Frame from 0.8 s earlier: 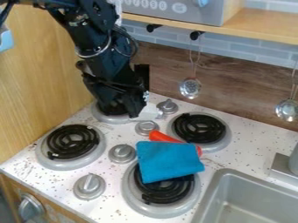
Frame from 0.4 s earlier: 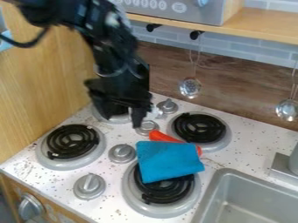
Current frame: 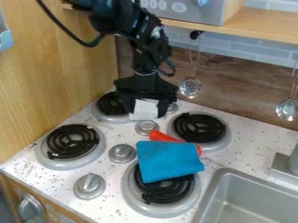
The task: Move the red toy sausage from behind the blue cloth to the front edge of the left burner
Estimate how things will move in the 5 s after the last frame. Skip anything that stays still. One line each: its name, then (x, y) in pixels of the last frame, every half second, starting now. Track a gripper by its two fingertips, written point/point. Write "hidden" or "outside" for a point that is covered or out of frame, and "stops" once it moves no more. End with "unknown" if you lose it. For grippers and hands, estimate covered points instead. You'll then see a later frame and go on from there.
red toy sausage: (176, 143) (176, 143) (176, 143) (176, 143) (176, 144) (176, 144) (172, 139) (165, 125) (157, 111) (146, 101) (126, 109)
blue cloth: (169, 161) (169, 161) (169, 161) (169, 161) (168, 161) (168, 161) (167, 161) (165, 162) (163, 163) stops
black robot gripper: (130, 113)/(161, 117) (148, 113)/(175, 112) (147, 124)/(173, 120) (146, 135)/(170, 128) (146, 139)/(168, 132) (146, 142)/(167, 134) (143, 137)/(162, 129) (135, 123)/(151, 115) (128, 108)/(141, 100) (120, 97)/(131, 90) (110, 100)/(122, 97)

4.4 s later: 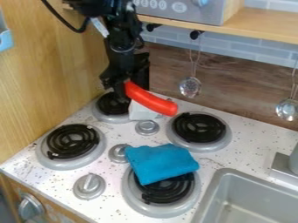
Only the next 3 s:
red toy sausage: (150, 99) (130, 107) (111, 116) (91, 124) (82, 141) (83, 154) (86, 161)
black robot gripper: (122, 97)/(133, 88) (112, 100)/(124, 96) (103, 103)/(115, 103) (93, 106)/(106, 111) (86, 120)/(99, 128) (85, 125)/(103, 138) (89, 121)/(108, 131)

